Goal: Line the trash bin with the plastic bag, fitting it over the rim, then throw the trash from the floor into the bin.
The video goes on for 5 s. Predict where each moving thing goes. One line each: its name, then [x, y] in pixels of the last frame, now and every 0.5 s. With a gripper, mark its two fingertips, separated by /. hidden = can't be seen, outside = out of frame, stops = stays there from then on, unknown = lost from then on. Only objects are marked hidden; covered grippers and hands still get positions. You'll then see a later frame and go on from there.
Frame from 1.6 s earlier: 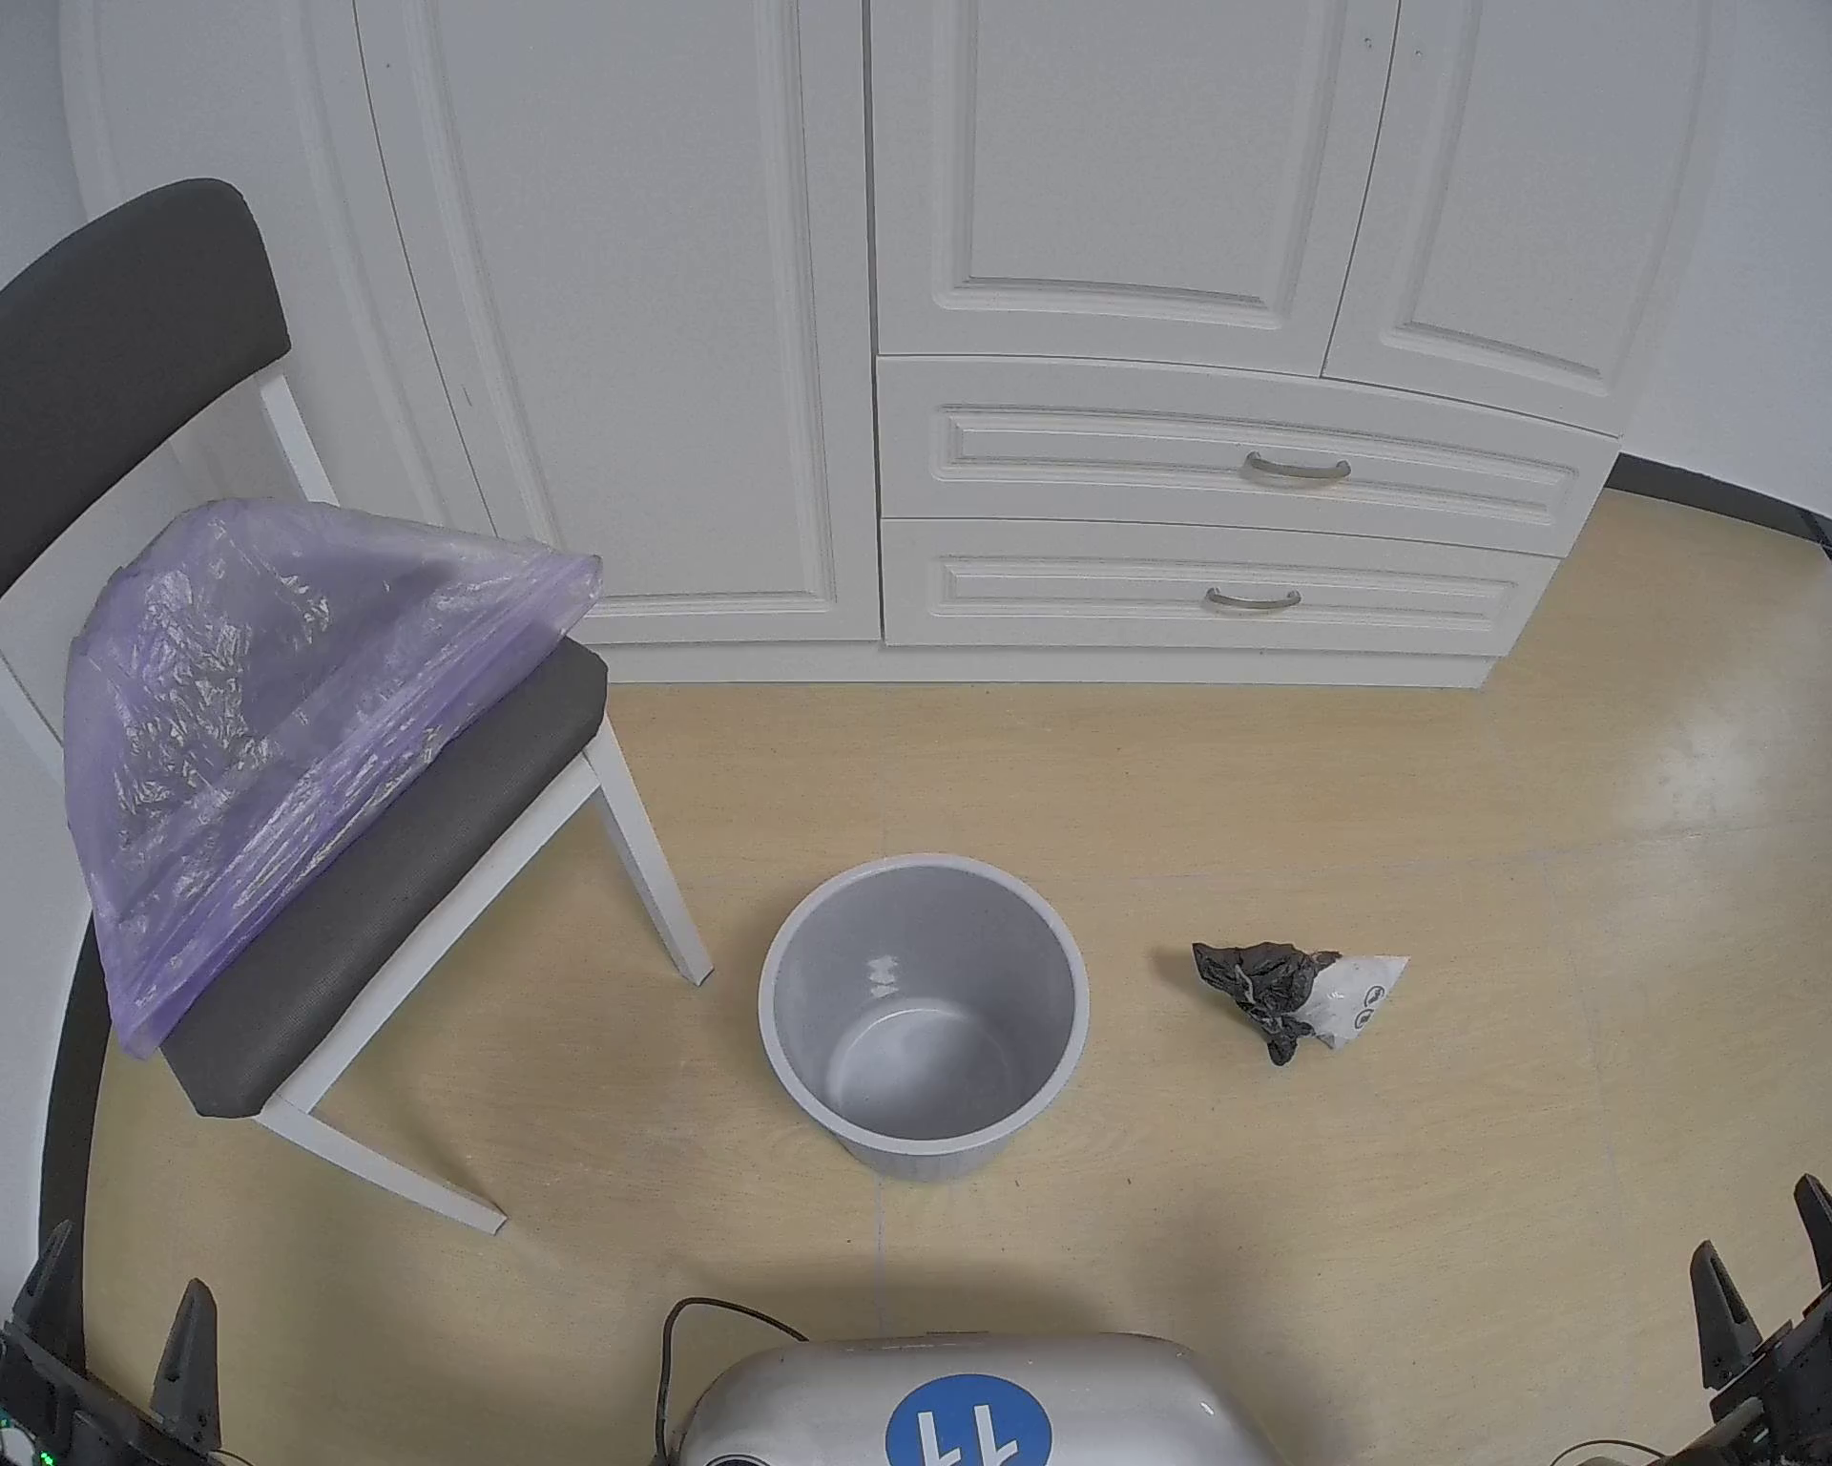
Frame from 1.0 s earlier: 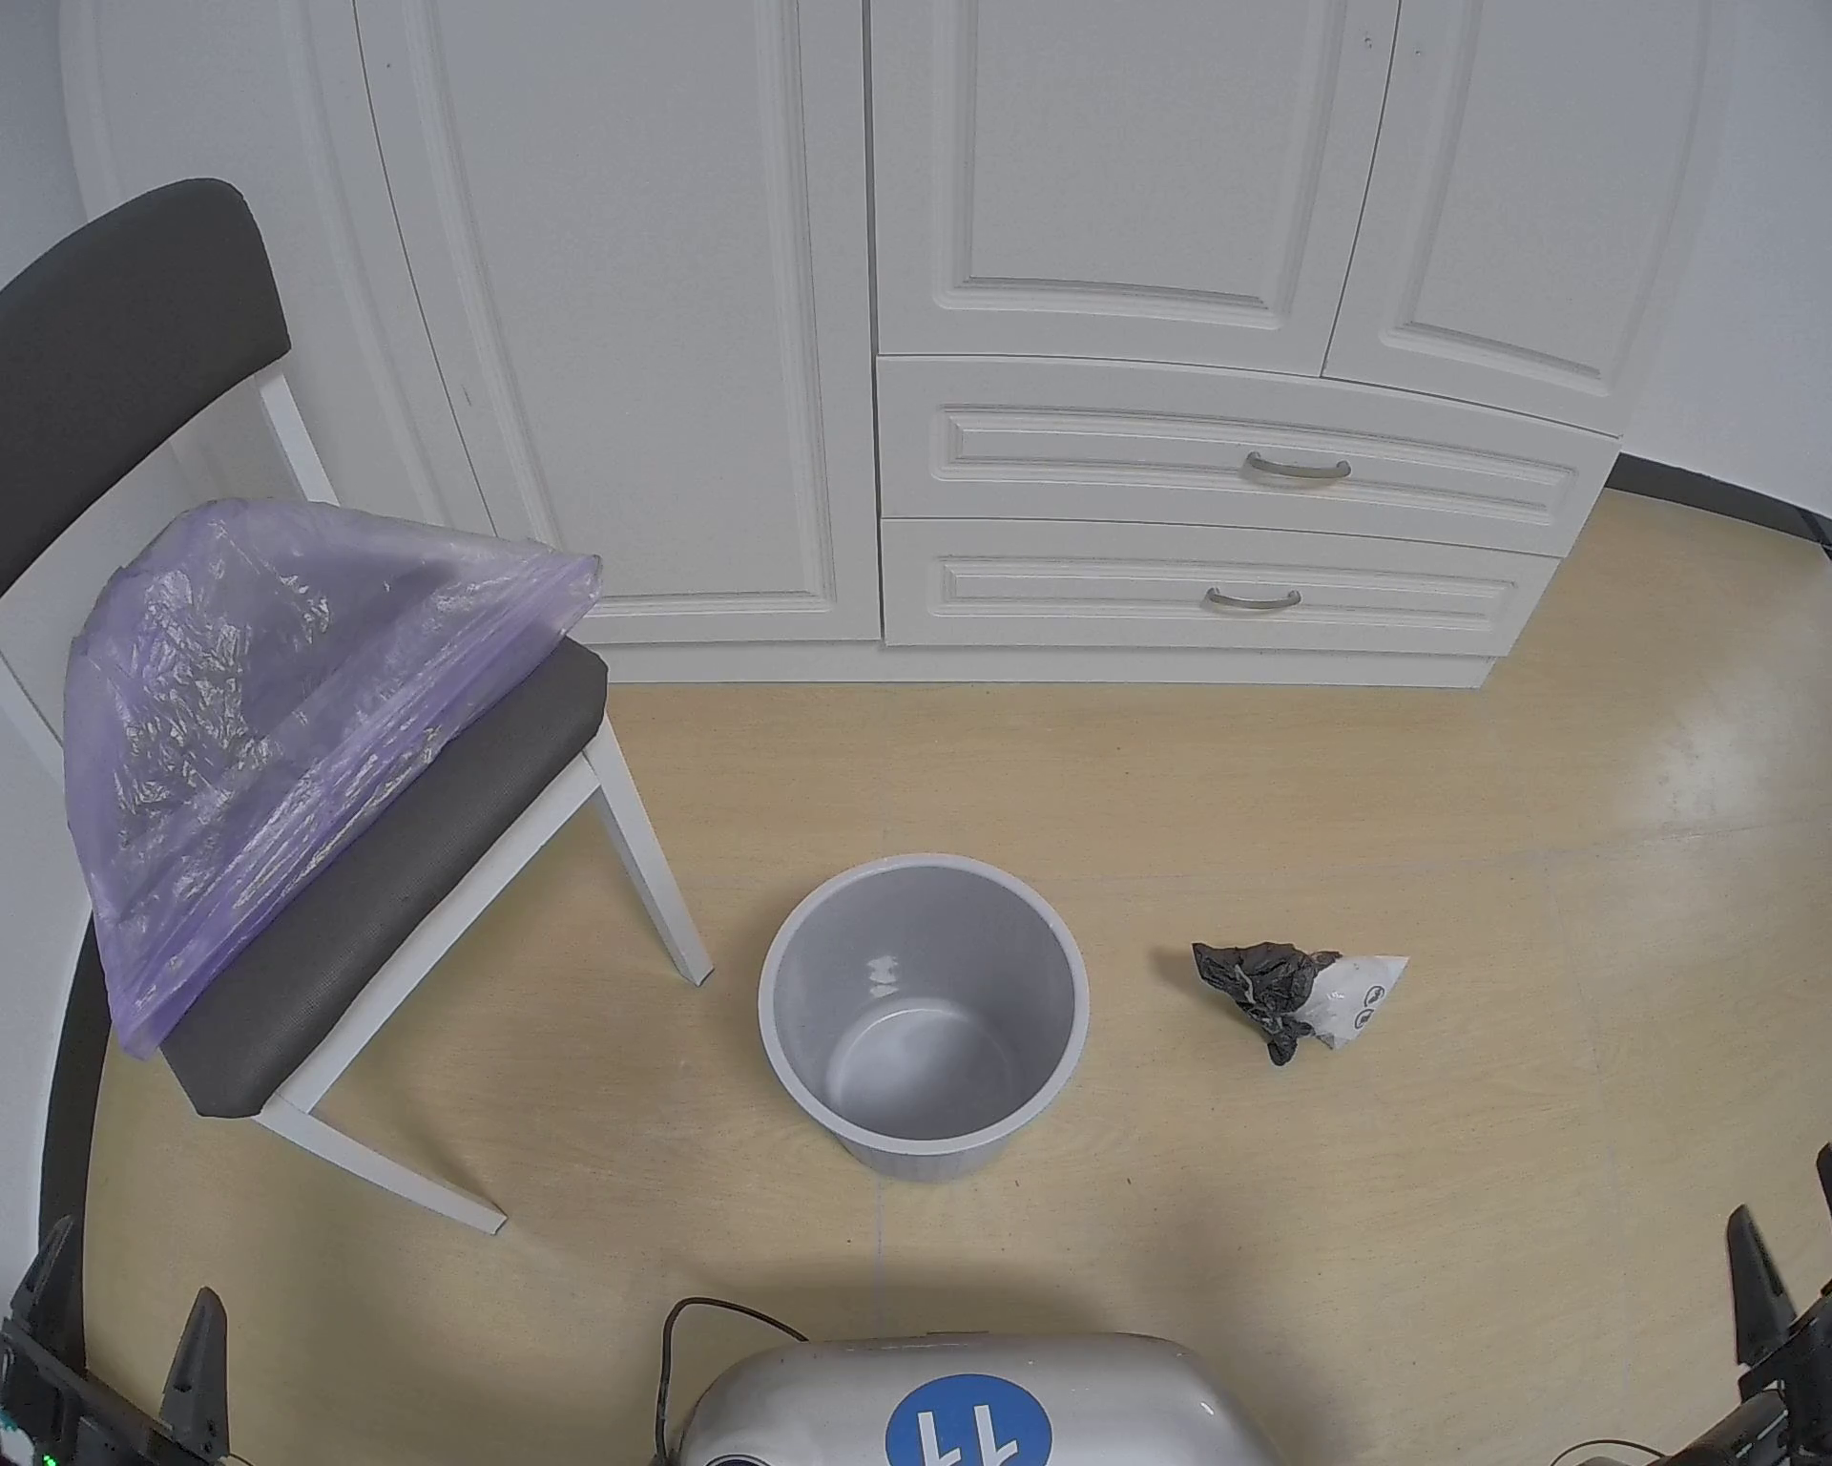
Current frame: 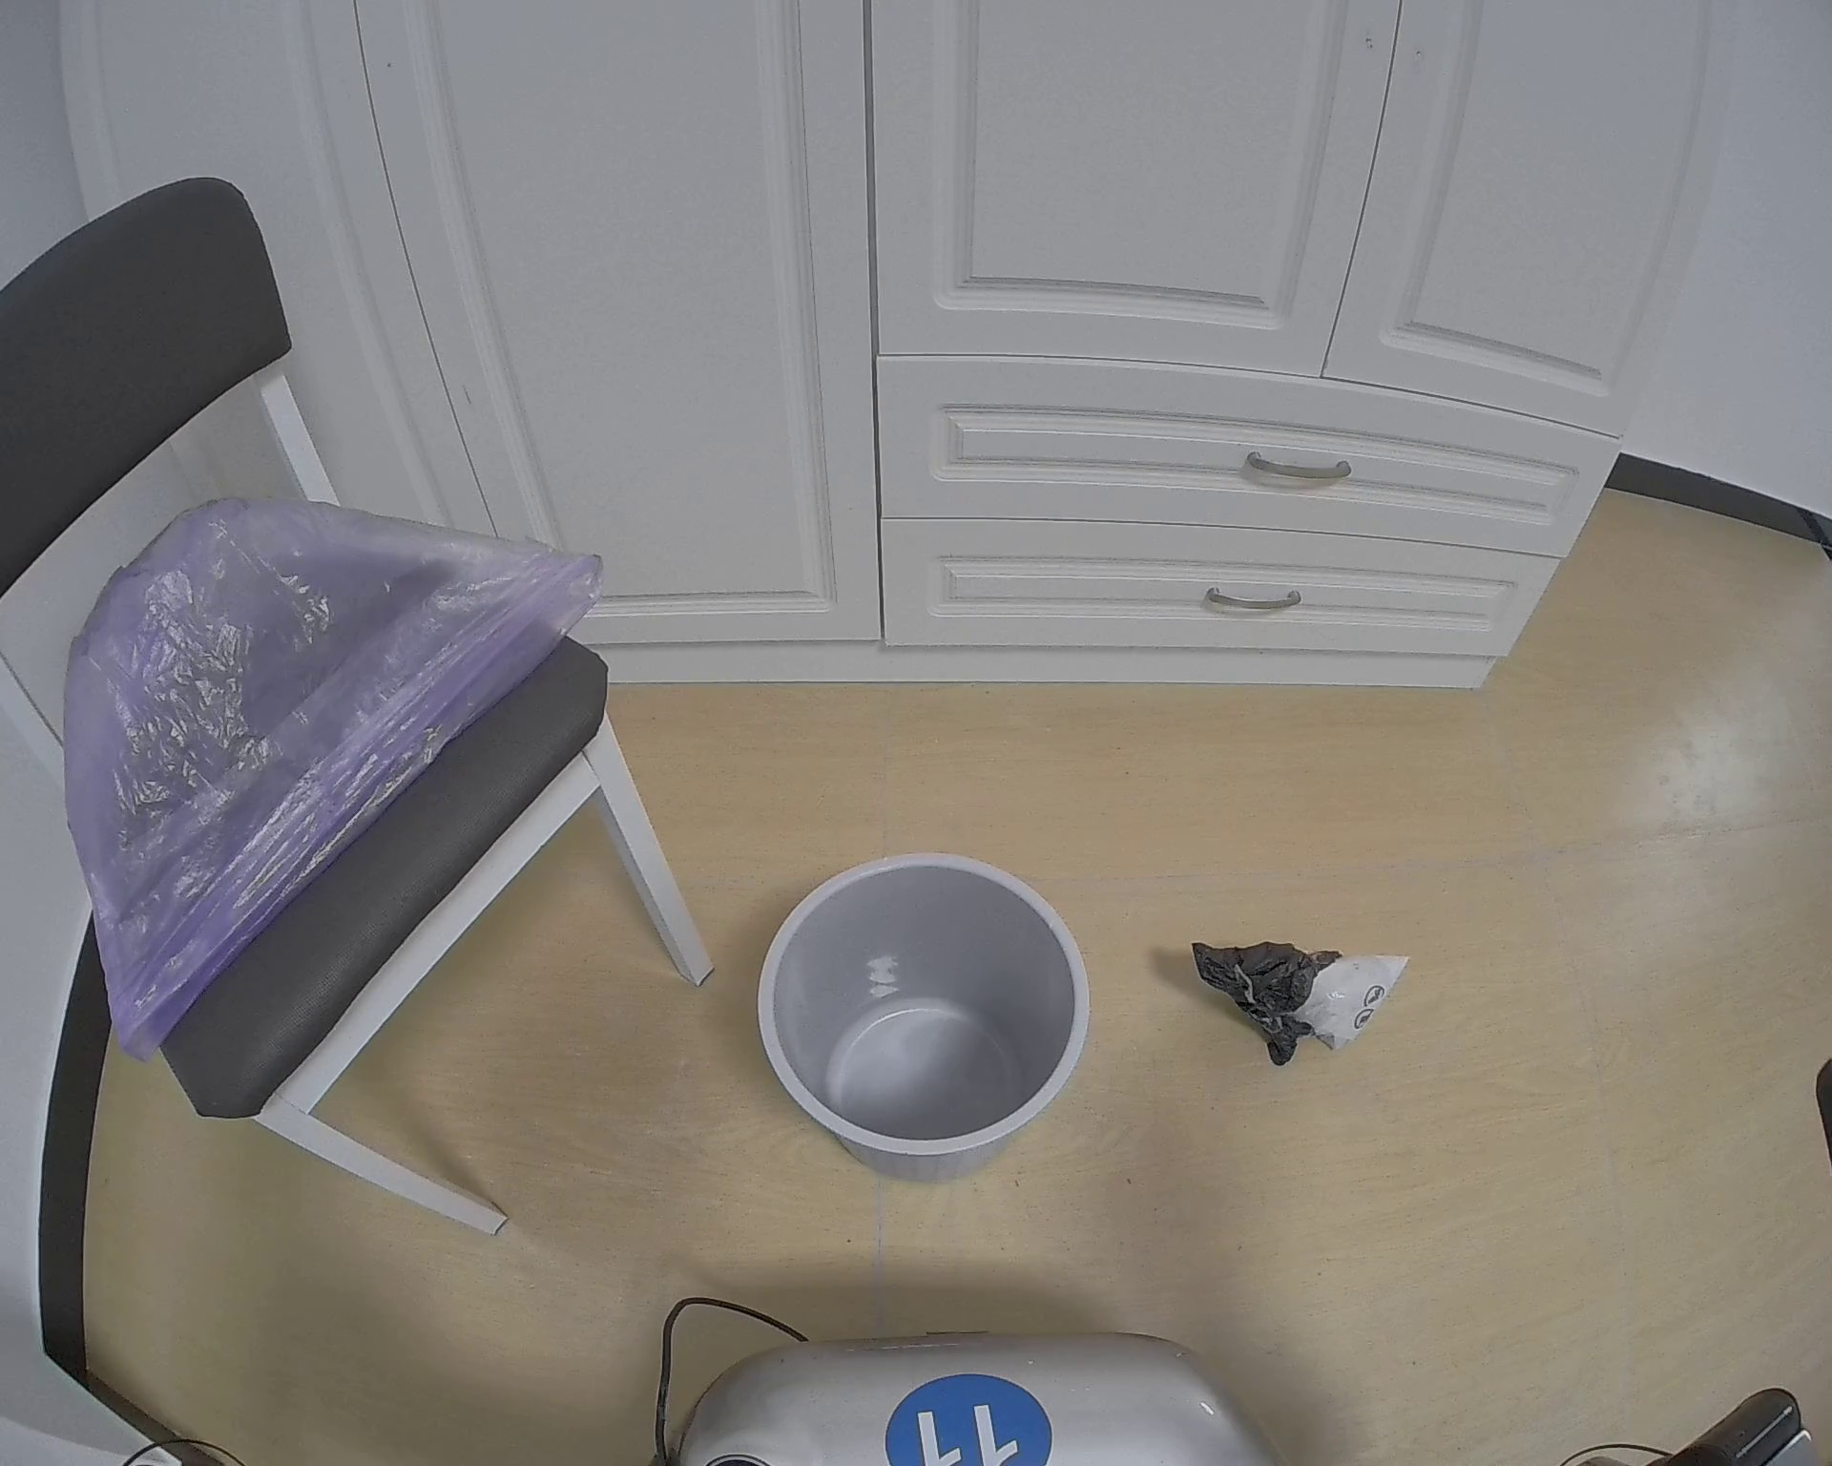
purple plastic bag: [280, 716] [280, 716] [280, 716] [280, 716] [280, 716] [283, 706] [286, 696] [300, 662] [315, 628] [319, 615] [349, 597]
robot's left gripper: outside outside/[41, 947] outside/[58, 885] outside/[98, 1093] [26, 1047]/[128, 1129] [47, 1005]/[148, 1071] [29, 959]/[127, 989] [18, 905]/[111, 900] [41, 881]/[126, 869] [86, 881]/[91, 880] [153, 762]/[158, 760]
robot's right gripper: [1825, 1071]/outside [1785, 918]/outside [1749, 885]/outside [1709, 911]/[1798, 886] [1680, 928]/[1770, 908] [1680, 924]/[1770, 905] [1683, 921]/[1772, 902] [1680, 914]/[1769, 894] [1670, 927]/[1759, 901] stops

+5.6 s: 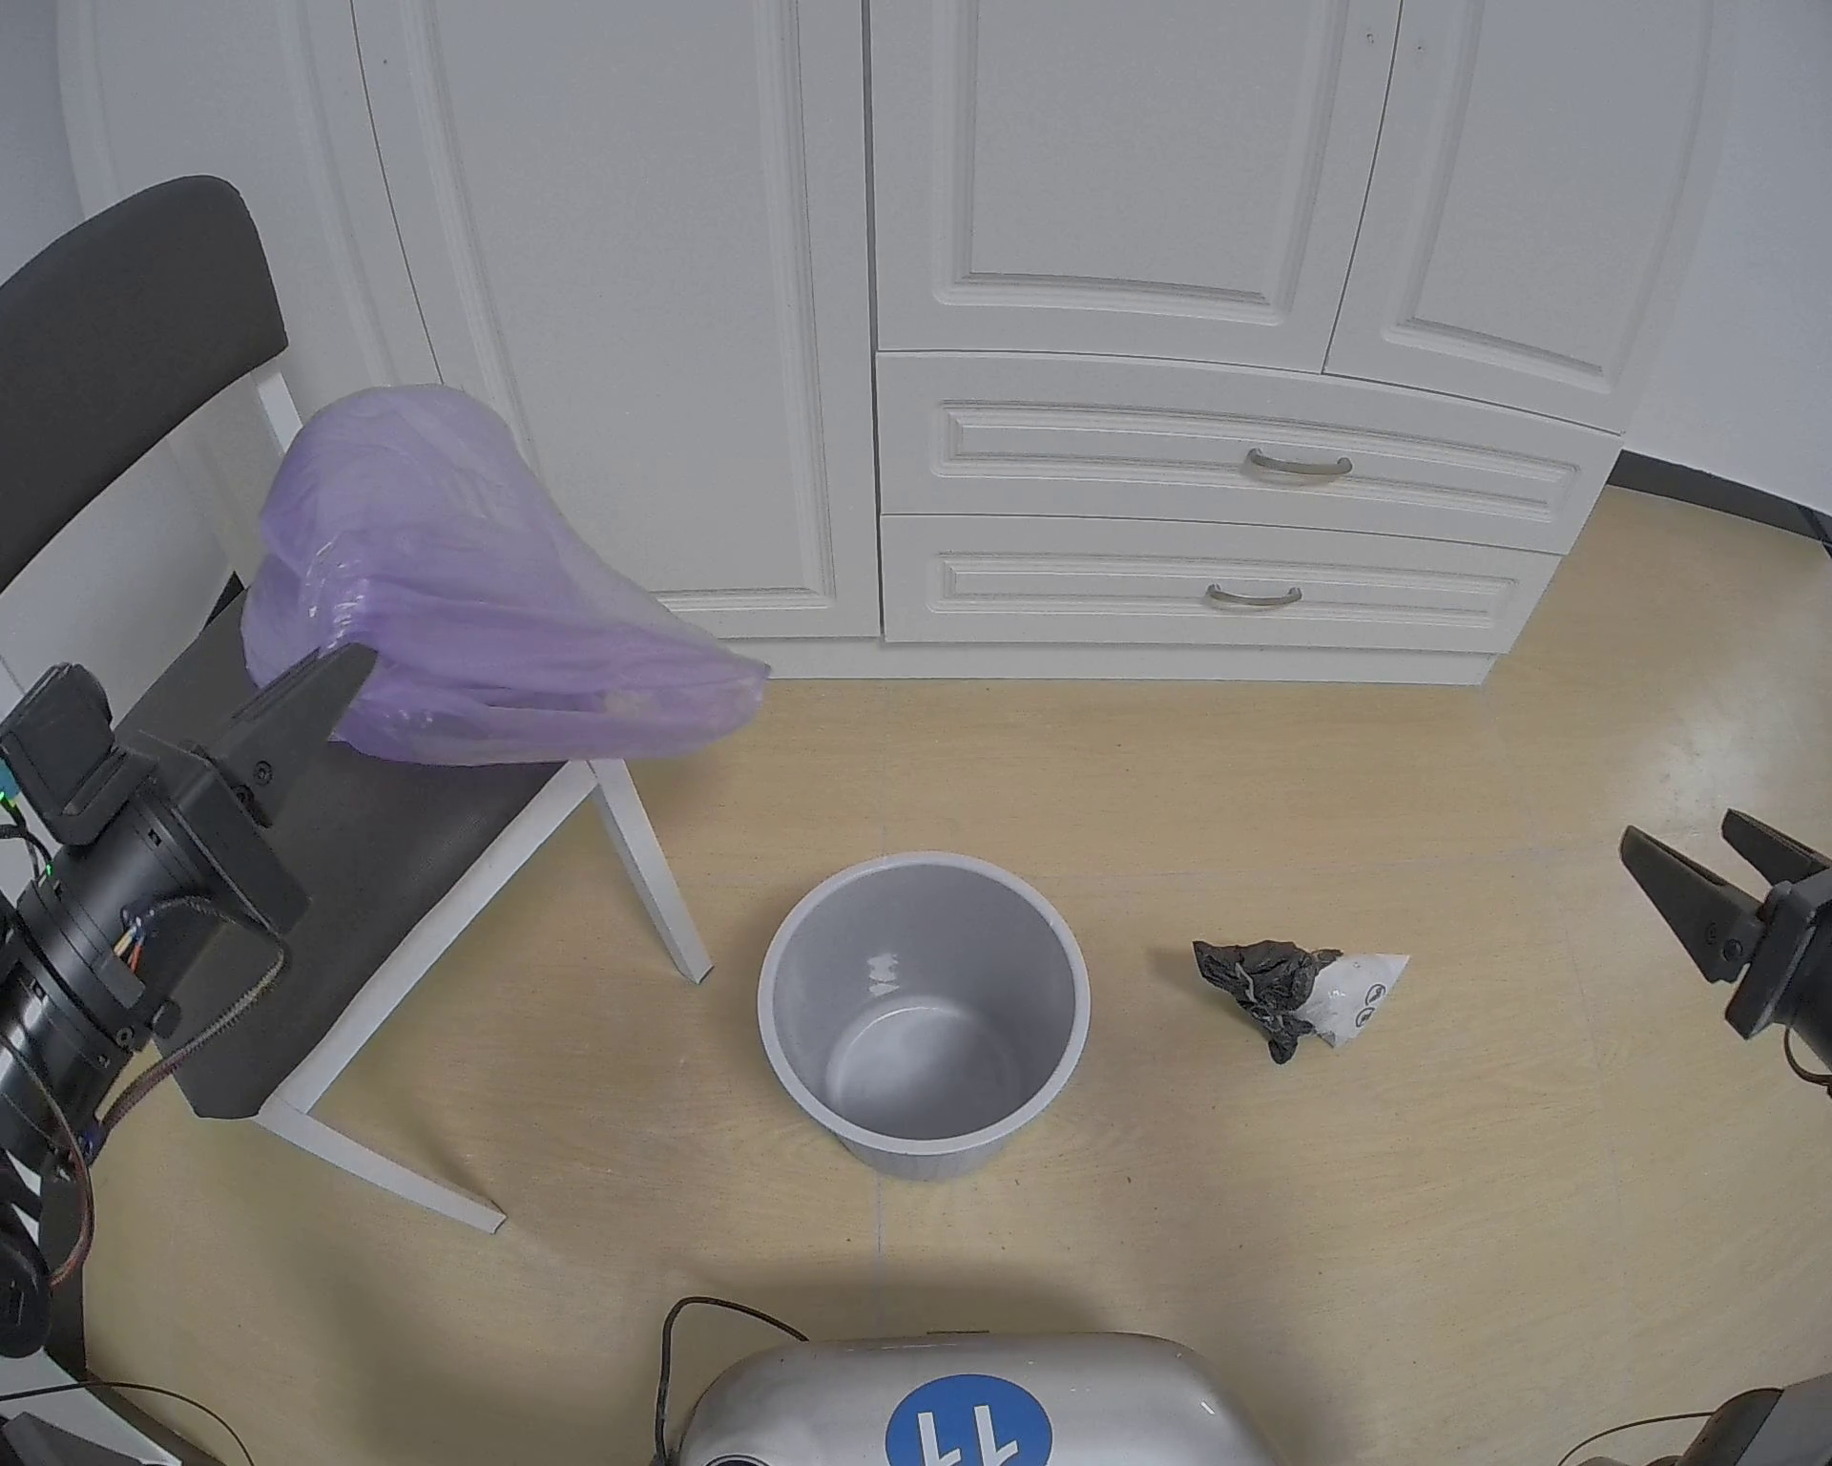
purple plastic bag: [472, 607] [636, 727] [621, 891] [600, 1013] [560, 955] [558, 856] [565, 790] [536, 766] [494, 776] [490, 792] [486, 807]
robot's left gripper: [359, 650]/[366, 650] [426, 619]/[432, 621] [446, 578]/[453, 578] [475, 573]/[482, 573] [439, 526]/[445, 525] [363, 473]/[368, 471] [319, 436]/[323, 433] [251, 387]/[254, 382] [211, 362]/[213, 357] stops
robot's right gripper: [1631, 840]/[1725, 822] [1366, 918]/[1497, 893] [1045, 1117]/[1204, 1061] [963, 1371]/[1104, 1276] [815, 1352]/[956, 1263] [785, 1287]/[929, 1234] [777, 1084]/[928, 1089] [813, 1066]/[955, 1076] [814, 1101]/[949, 1111] [786, 1132]/[912, 1149] [781, 1176]/[906, 1185]

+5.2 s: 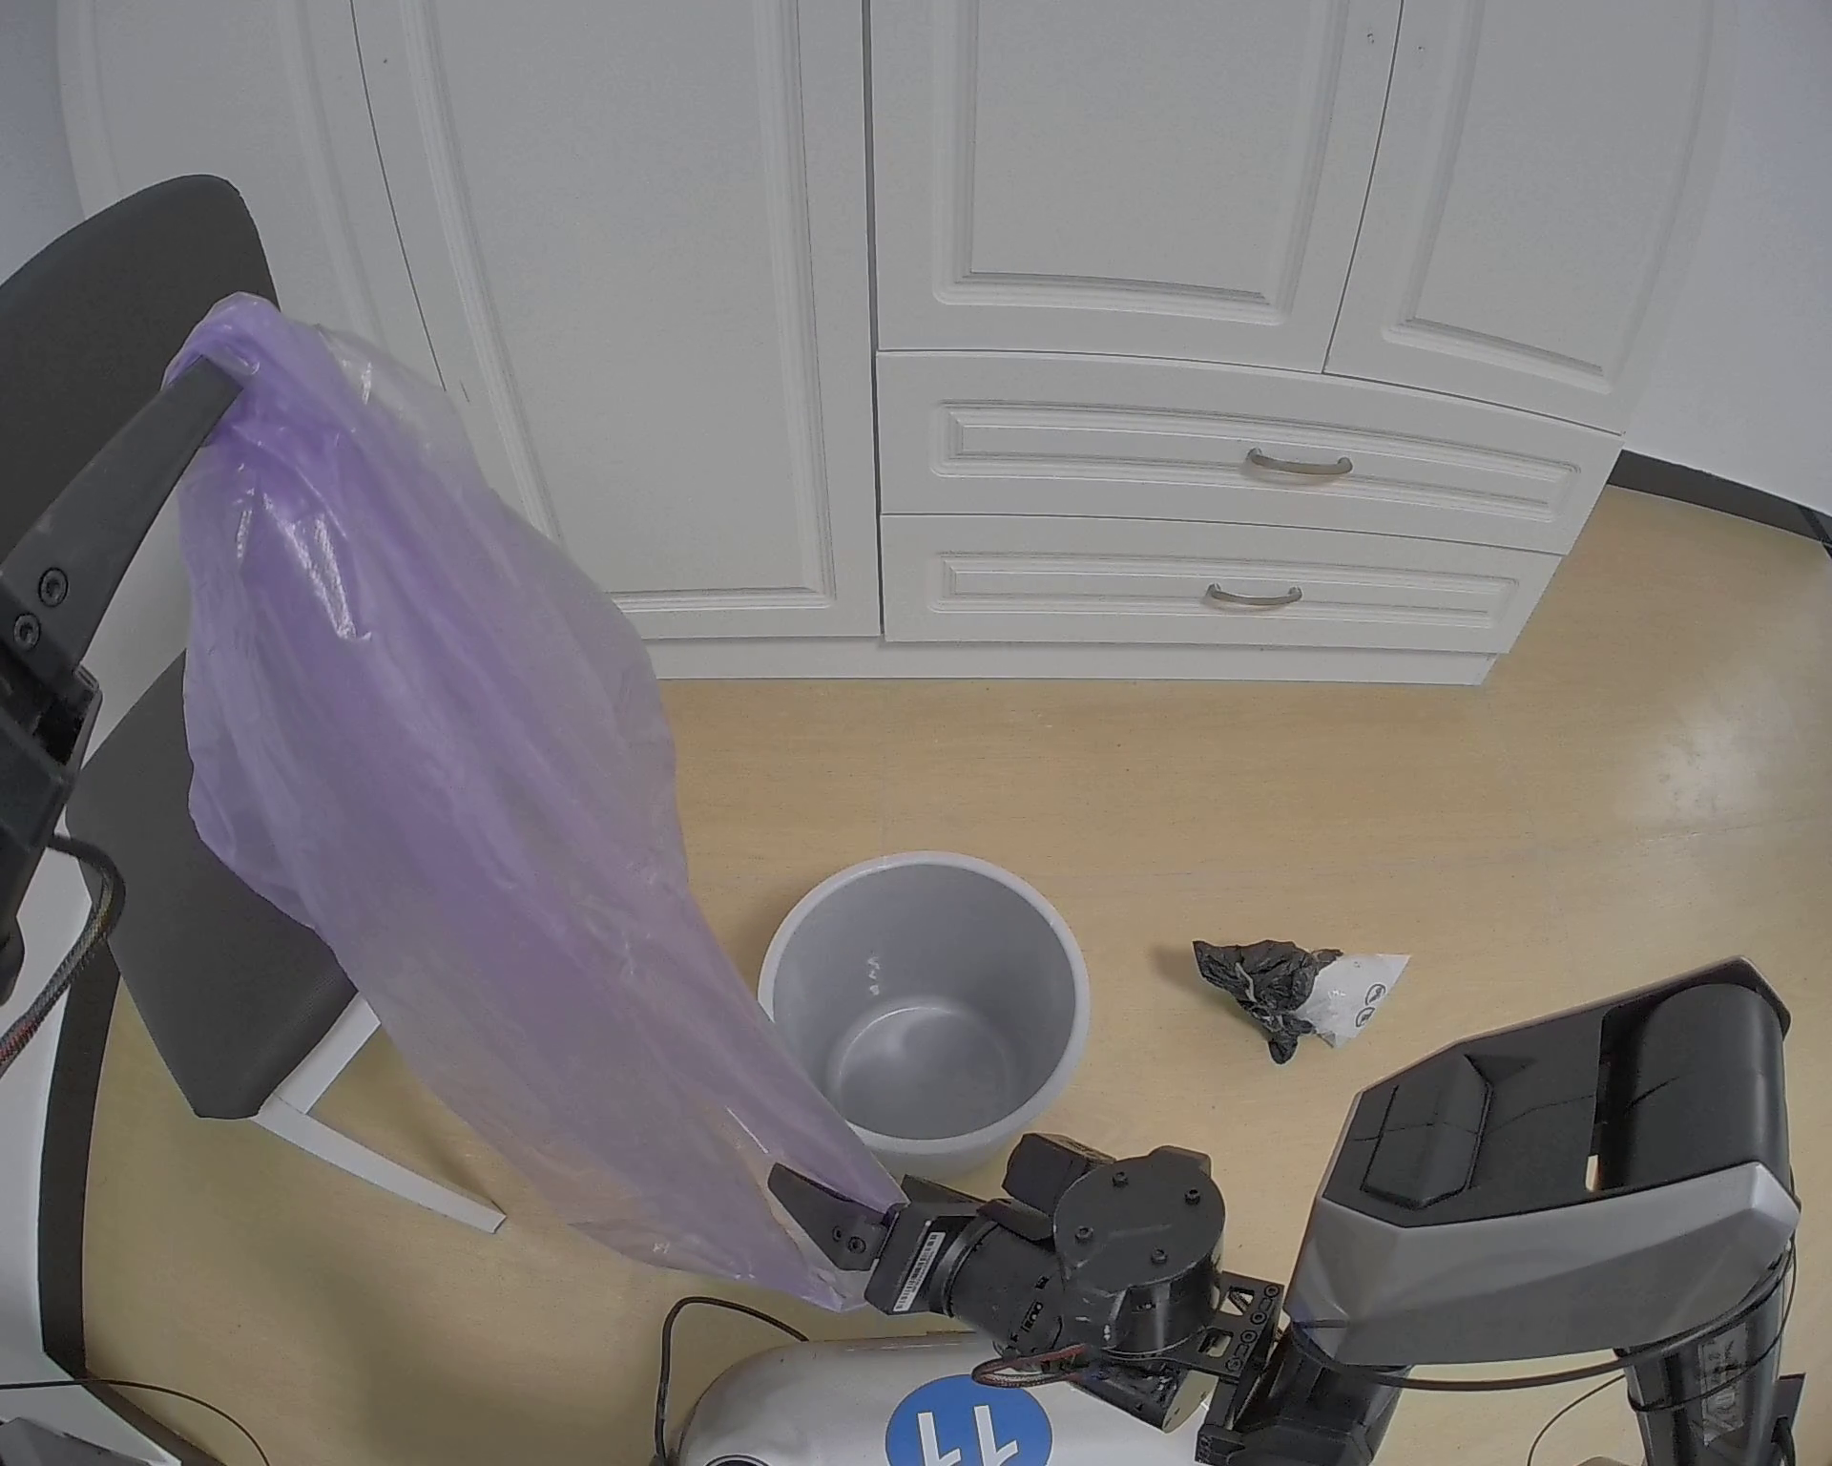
purple plastic bag: [484, 813] [547, 834] [639, 850] [842, 849] [999, 851] [968, 867] [954, 913] [946, 932] [950, 926] [932, 955] [896, 1008]
robot's left gripper: [231, 370]/[234, 366] [253, 385]/[255, 381] [415, 521]/[422, 518] [573, 764]/[582, 764] [583, 902]/[591, 903] [558, 902]/[567, 902] [524, 899]/[532, 899] [524, 866]/[532, 867] [565, 822]/[574, 824] [639, 883]/[648, 885] [710, 905]/[718, 908]
robot's right gripper: [779, 1175]/[905, 1183] [837, 1174]/[851, 1175] [983, 1011]/[989, 1010] [1236, 853]/[1243, 853] [1341, 741]/[1348, 741] [1365, 793]/[1372, 793] [1370, 856]/[1377, 855] [1354, 788]/[1361, 787] [1297, 791]/[1305, 790] [1187, 860]/[1195, 858] [1065, 927]/[1073, 925]

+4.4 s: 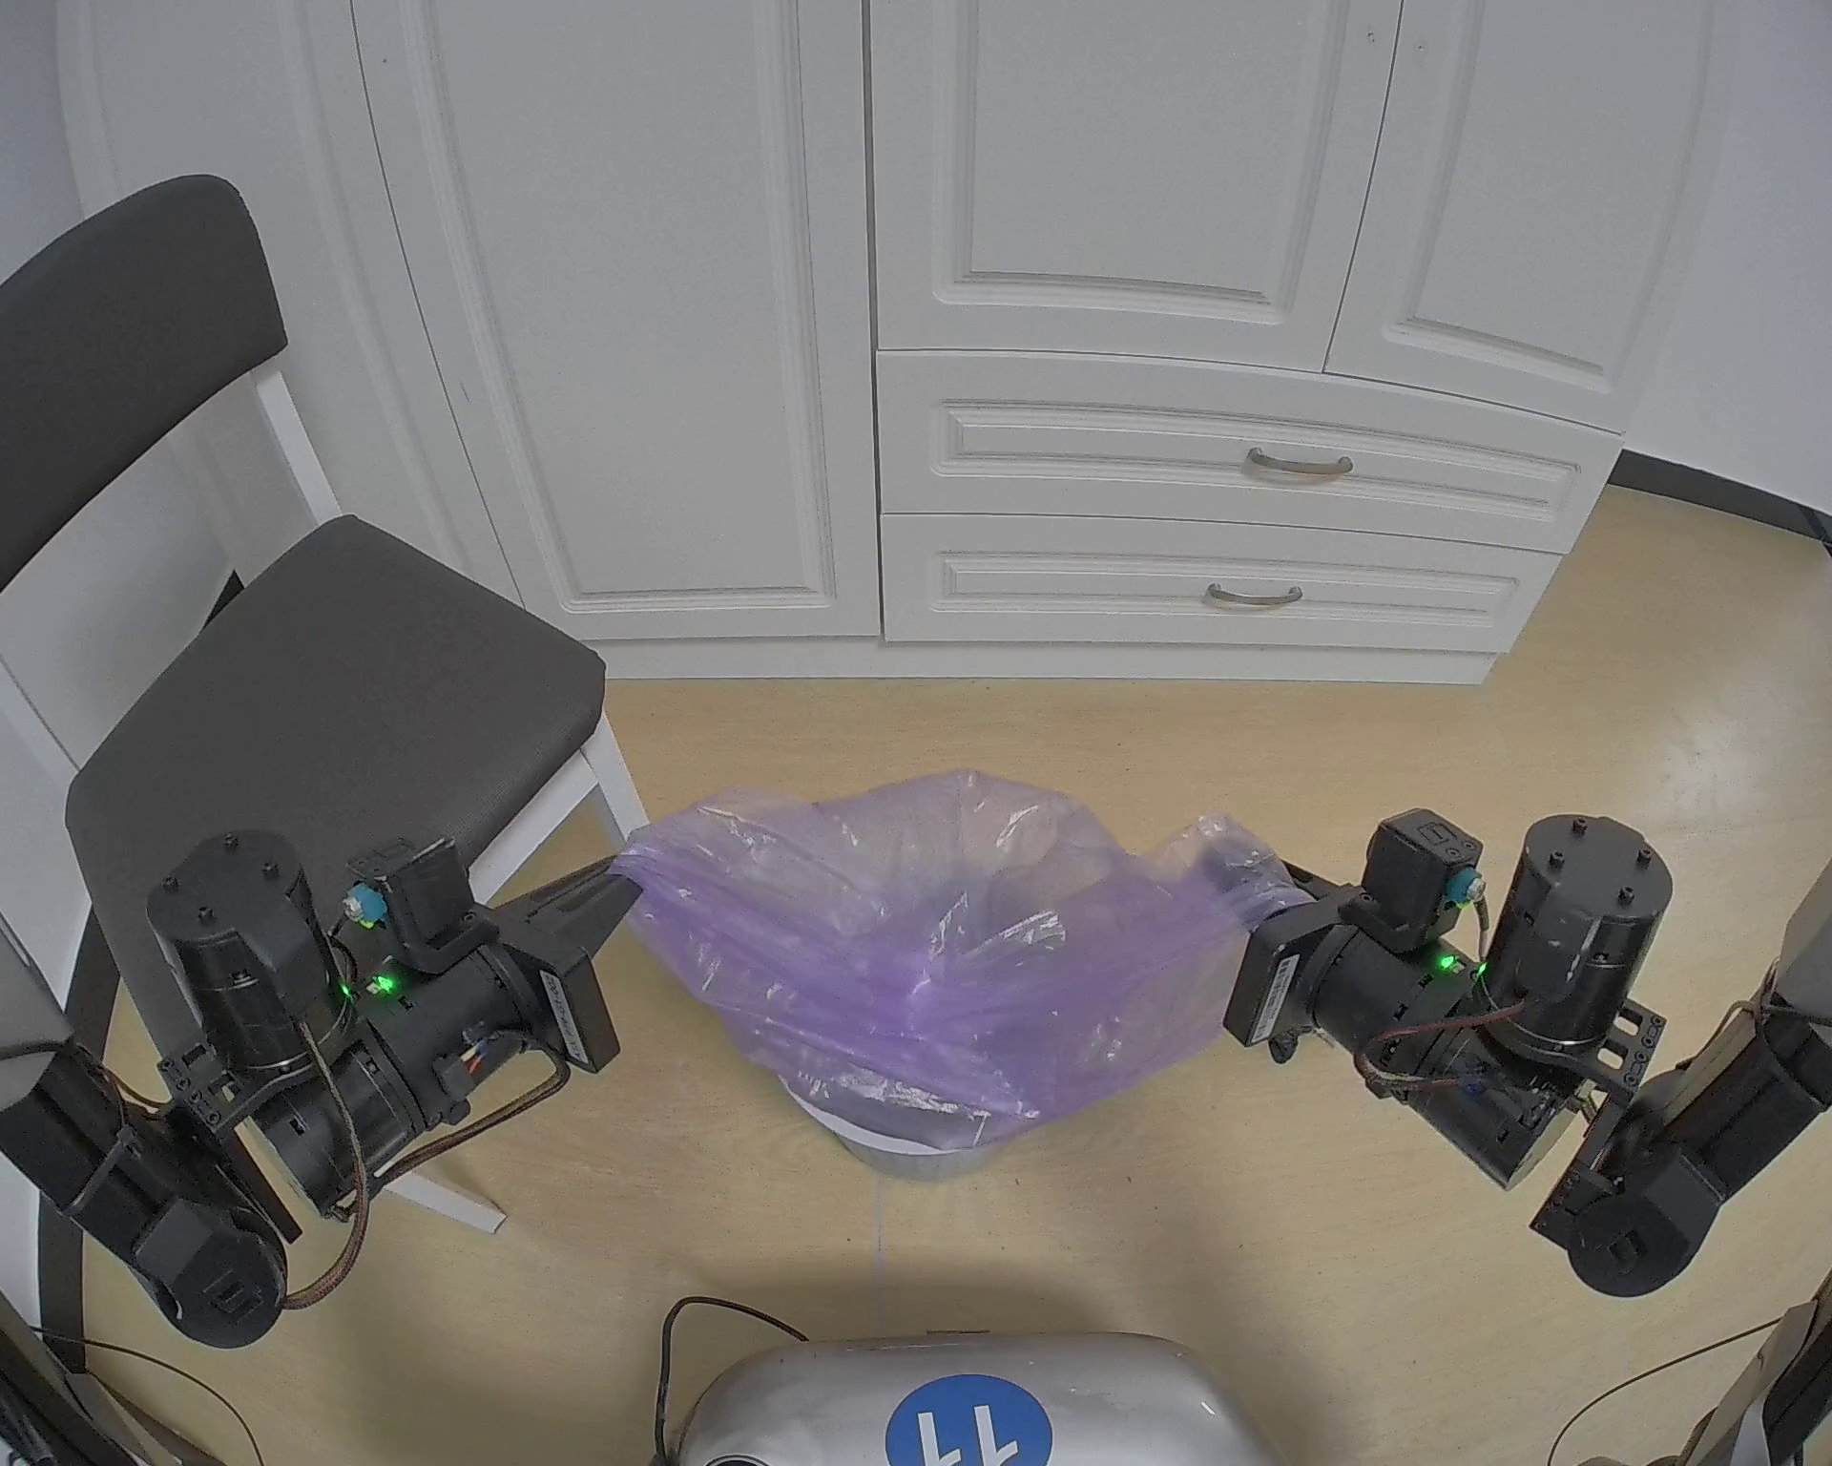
purple plastic bag: [939, 945] [903, 997] [901, 976] [884, 975] [866, 981] [855, 980] [847, 976] [844, 979] [853, 994] [870, 976] [880, 958]
robot's left gripper: [628, 872]/[636, 875] [690, 908]/[698, 911] [775, 870]/[784, 872] [807, 931]/[815, 932] [745, 1020]/[886, 1055] [807, 1083]/[944, 1135] [837, 1073]/[977, 1117] [835, 1019]/[971, 1034] [887, 1031]/[895, 1032] [870, 1011]/[878, 1012] [868, 979]/[875, 979]
robot's right gripper: [1211, 855]/[1219, 852] [1084, 931]/[1092, 929] [1039, 857]/[1047, 856] [1026, 901]/[1034, 903] [977, 852]/[984, 857] [913, 884]/[920, 889] [859, 908]/[866, 913] [847, 901]/[854, 906] [860, 895]/[873, 905] [874, 877]/[1032, 932] [1050, 896]/[1198, 904]

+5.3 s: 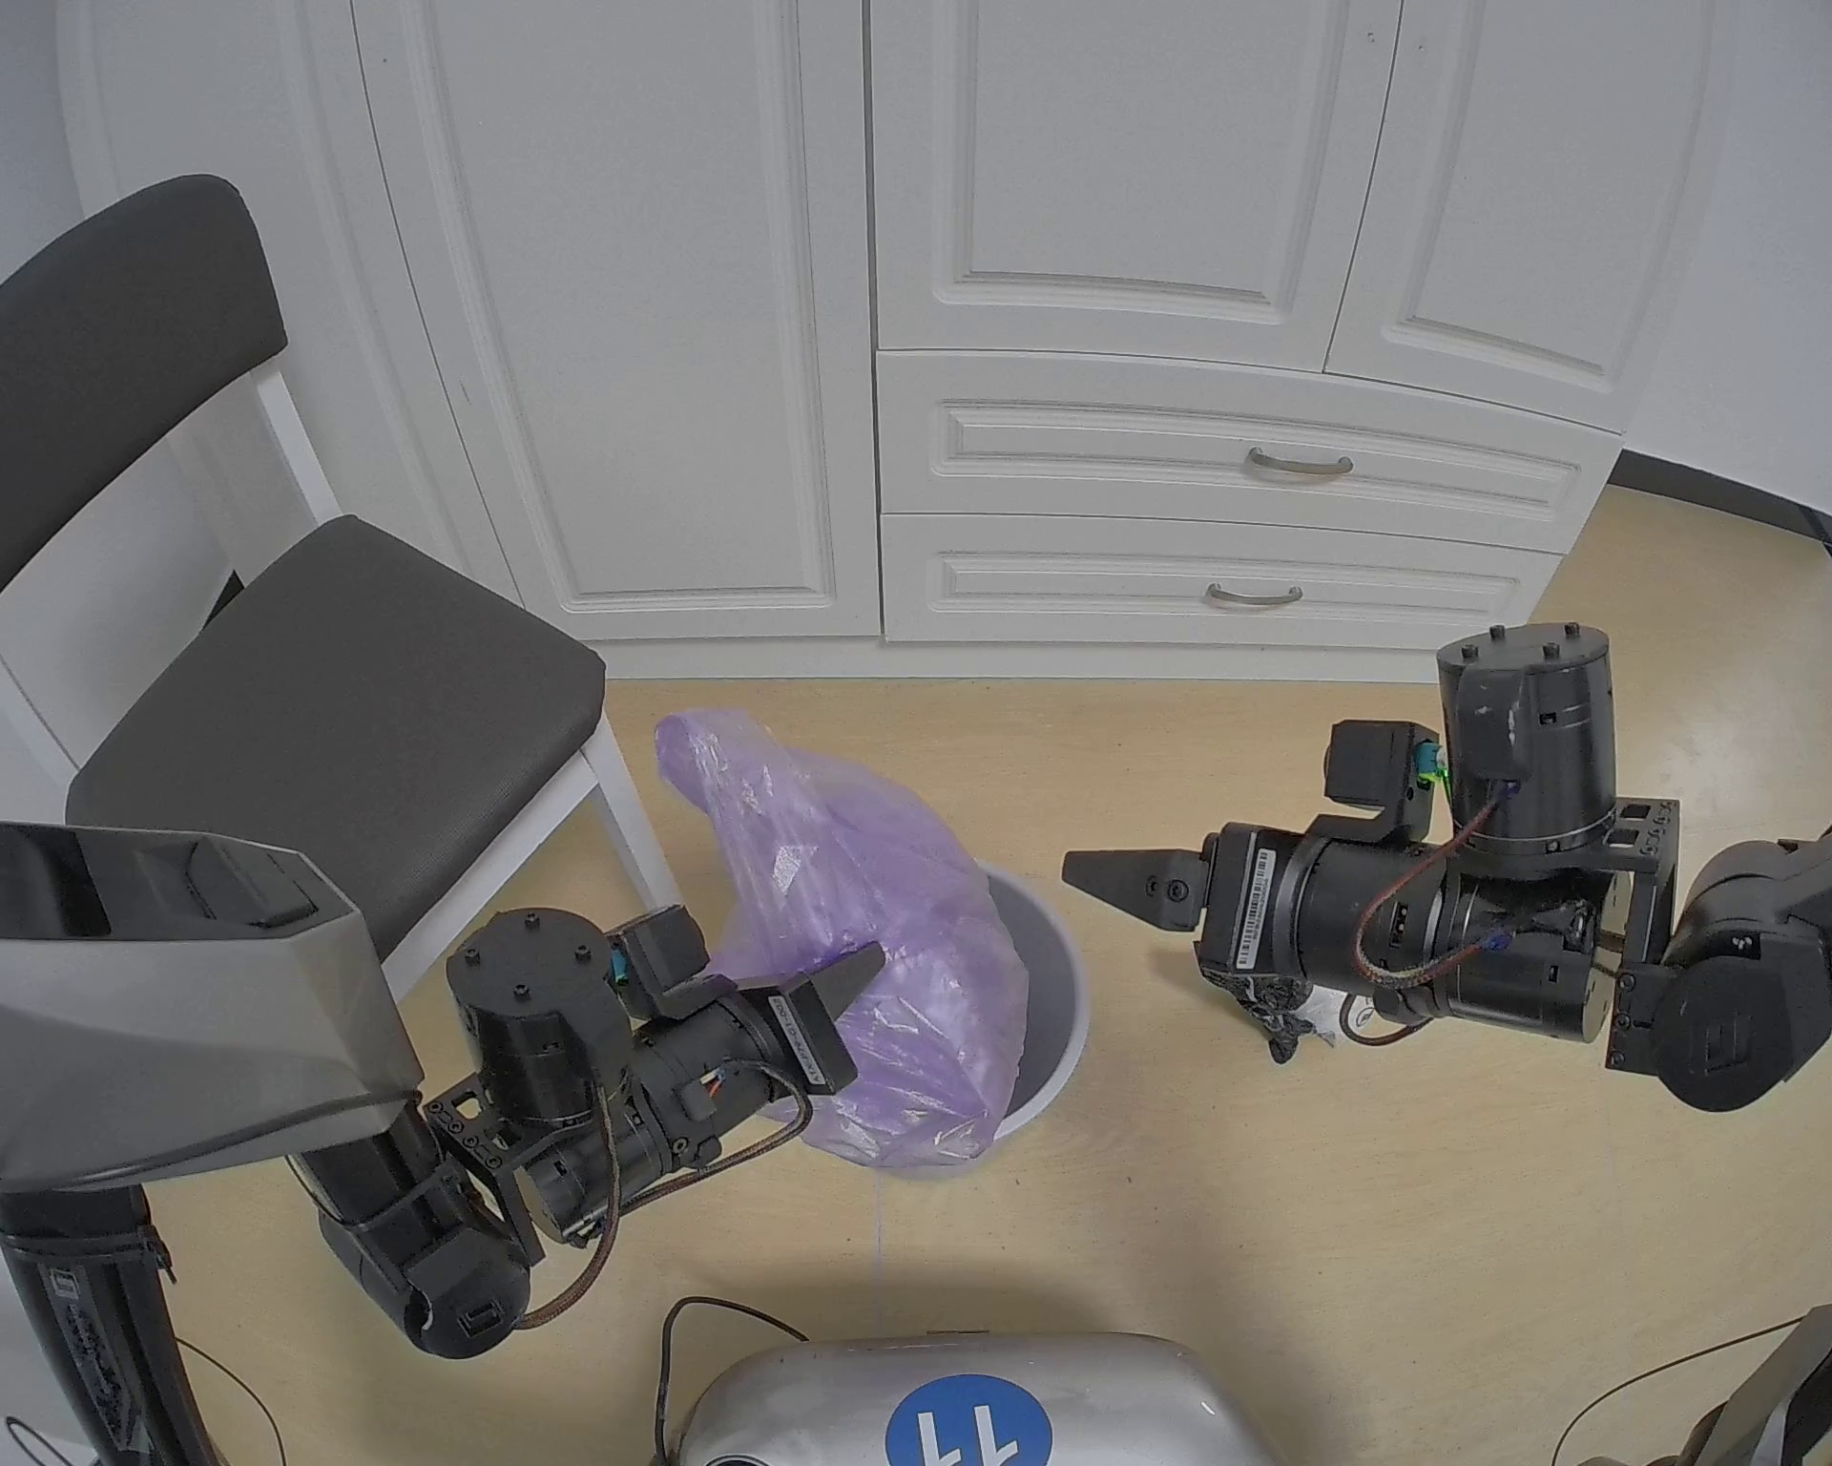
purple plastic bag: [867, 945] [876, 962] [865, 928] [881, 978] [902, 991] [912, 1003] [919, 1014] [922, 1017] [913, 1006] stops
robot's left gripper: [868, 957]/[875, 956] [874, 944]/[880, 940] [871, 902]/[876, 896] [884, 999]/[890, 994] [919, 952]/[925, 947] [940, 959]/[946, 954] [938, 976]/[944, 972] [928, 1006]/[968, 985] [851, 1041]/[995, 1005] [804, 1002]/[953, 986] [789, 1024]/[926, 1019]
robot's right gripper: [1073, 868]/[1216, 884] [1067, 846]/[1208, 872] [1044, 886]/[1185, 908] [1040, 913]/[1180, 931] [1037, 921]/[1176, 939] [1046, 921]/[1182, 941] [1028, 958]/[1165, 972] [1021, 1003]/[1160, 1005] [1016, 1028]/[1156, 1025] [1000, 995]/[1137, 996] [953, 991]/[1089, 978]

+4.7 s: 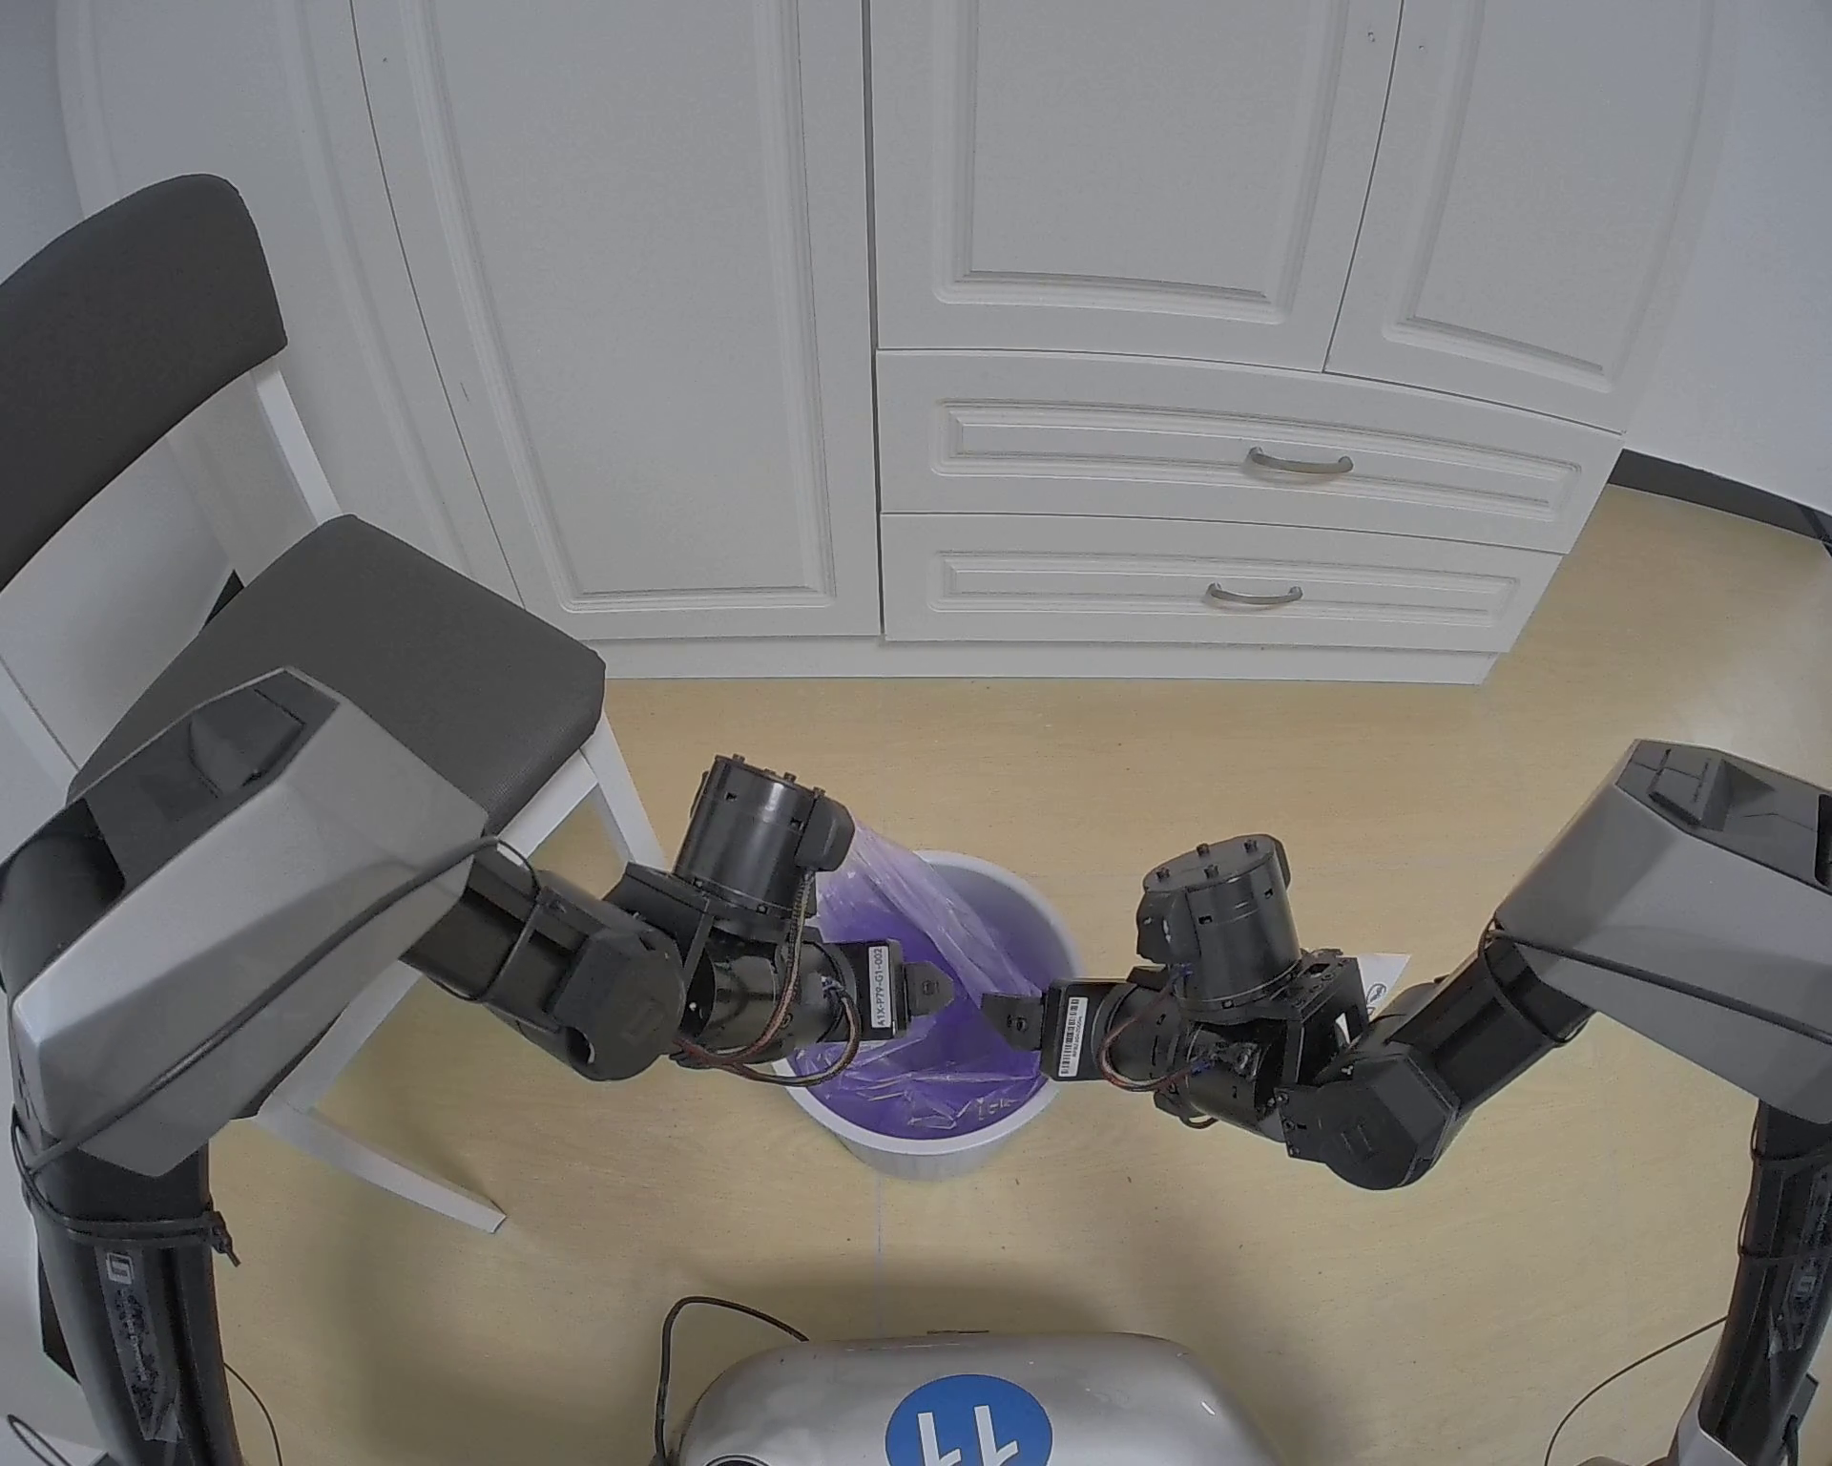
purple plastic bag: [913, 994] [910, 992] [909, 991] [918, 990] [926, 989] [935, 986] stops
robot's left gripper: [798, 1003]/[942, 994] [761, 1025]/[897, 1019] [711, 989]/[848, 991] [711, 985]/[848, 986] [716, 991]/[852, 993] [758, 1015]/[892, 1020] [802, 991]/[932, 987] [871, 1018]/[883, 1018] [806, 1006]/[813, 1006] [736, 981]/[743, 983] [708, 977]/[715, 979]
robot's right gripper: [992, 1002]/[1129, 1002] [927, 1011]/[1060, 988] [929, 971]/[1053, 961] [973, 968]/[985, 968] [996, 914]/[1003, 914] [1057, 863]/[1064, 863] [1077, 858]/[1084, 857] [1088, 851]/[1096, 850] [1145, 857]/[1152, 855] [1148, 925]/[1155, 923] [1187, 982]/[1194, 978]

